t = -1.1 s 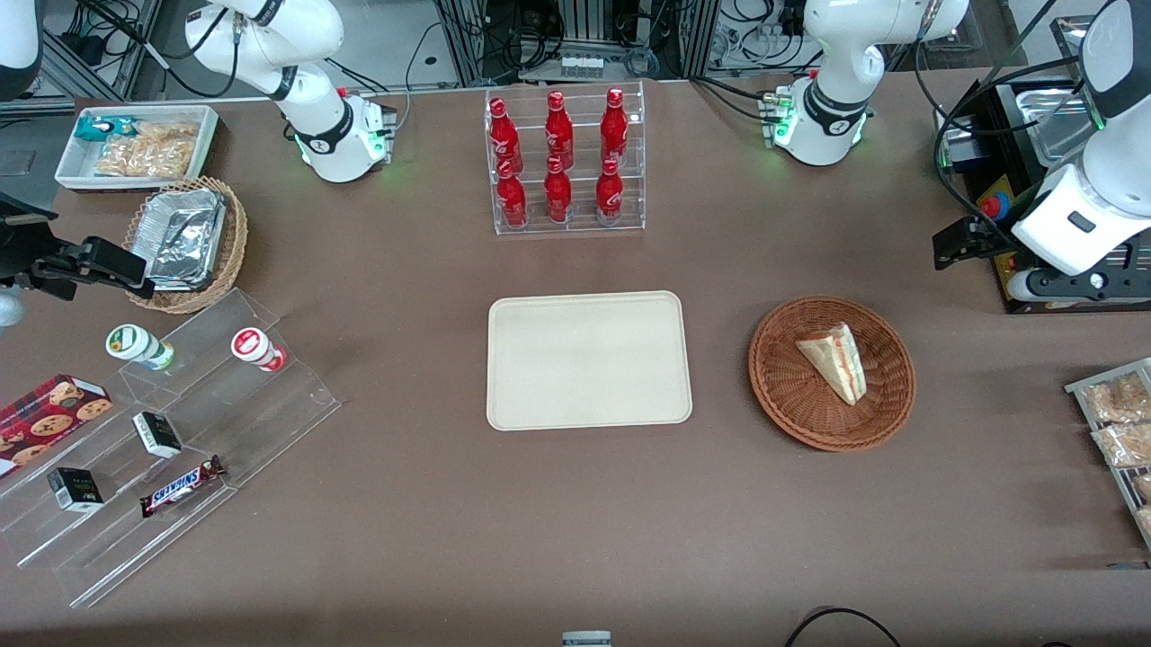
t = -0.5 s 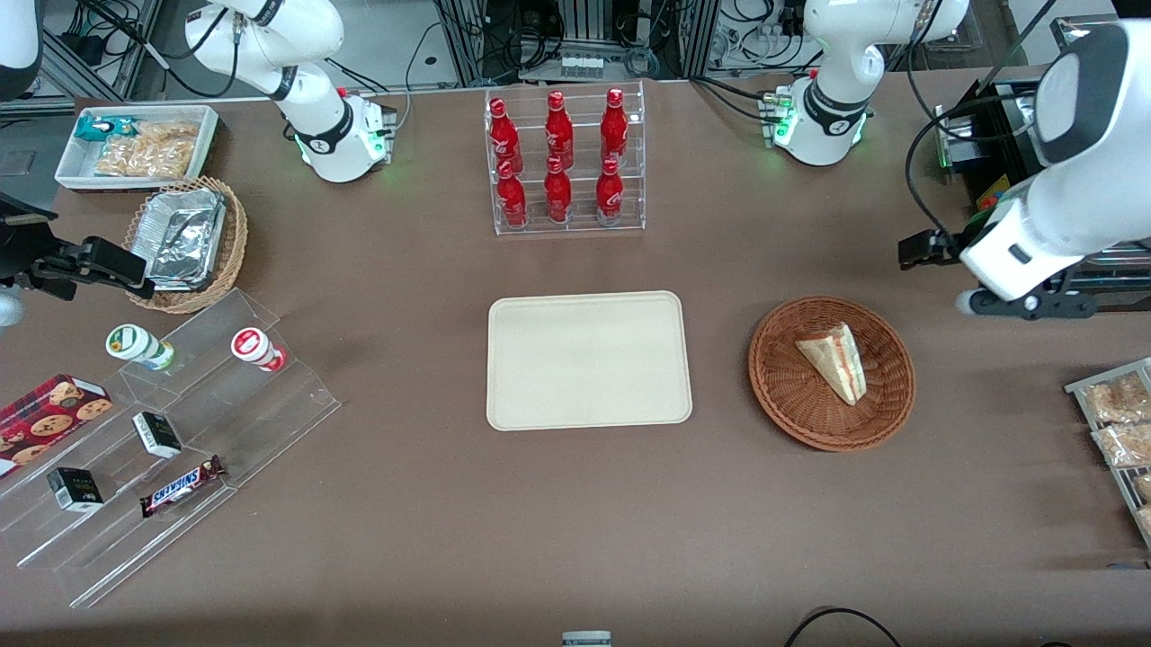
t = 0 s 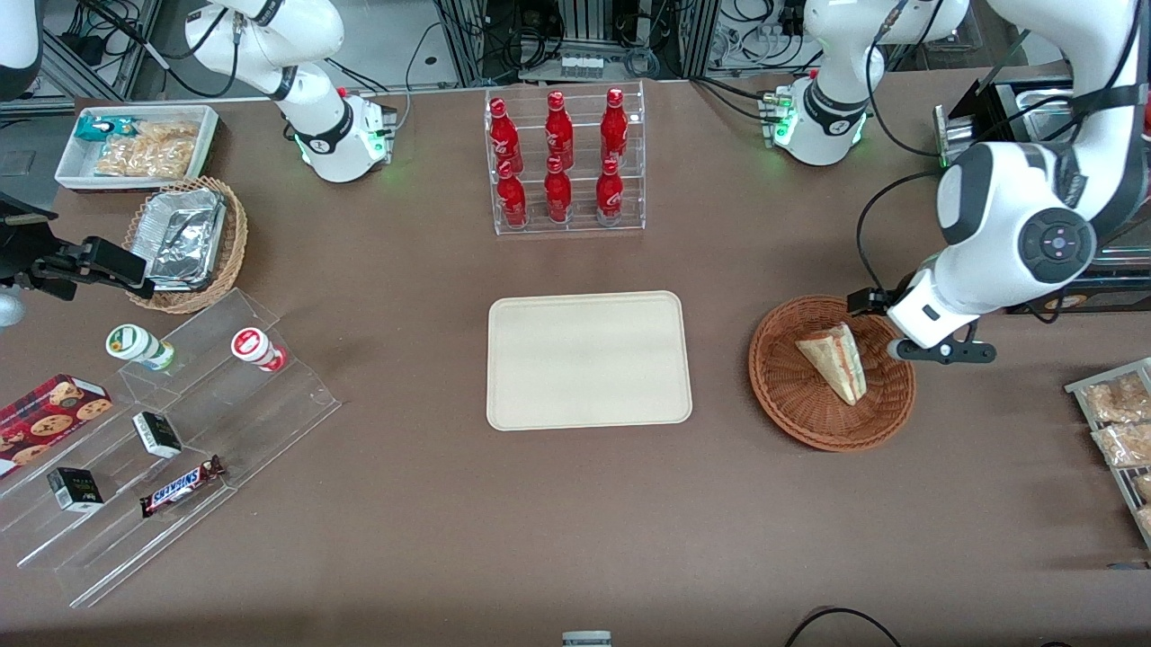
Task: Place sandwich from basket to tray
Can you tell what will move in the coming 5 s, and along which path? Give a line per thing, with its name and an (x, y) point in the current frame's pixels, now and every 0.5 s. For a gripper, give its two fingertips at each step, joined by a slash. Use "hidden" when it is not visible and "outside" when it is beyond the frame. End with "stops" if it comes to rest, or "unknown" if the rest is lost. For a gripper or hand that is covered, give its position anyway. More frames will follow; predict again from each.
wrapped triangular sandwich: (834, 361) (834, 365) (837, 367) (833, 369) (788, 372) (692, 373) (607, 361) (596, 361) stops
gripper: (855, 314)/(910, 315) (835, 343)/(880, 327) (823, 356)/(854, 334) (832, 360)/(845, 353) (794, 350)/(802, 349) (684, 350)/(692, 349) (601, 339)/(609, 338) (592, 341)/(600, 341) (575, 349)/(615, 345) (638, 373)/(690, 355) (717, 374)/(773, 357)

